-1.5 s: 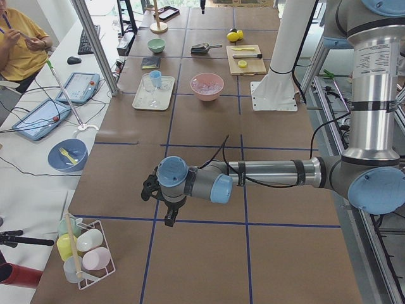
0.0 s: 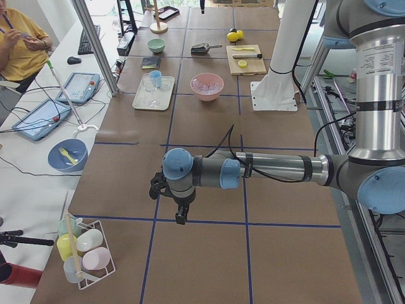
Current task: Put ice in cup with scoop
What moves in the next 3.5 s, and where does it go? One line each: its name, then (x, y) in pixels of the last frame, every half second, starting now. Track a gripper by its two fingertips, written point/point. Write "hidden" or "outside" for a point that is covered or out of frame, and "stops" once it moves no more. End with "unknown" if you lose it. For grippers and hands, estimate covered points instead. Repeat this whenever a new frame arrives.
robot's left gripper: (184, 219)/(190, 197) (187, 229)/(193, 206) (184, 222)/(190, 200) (180, 221)/(187, 199) (179, 220)/(186, 198) (178, 219)/(185, 197) (177, 218)/(184, 196) (173, 219)/(182, 197)

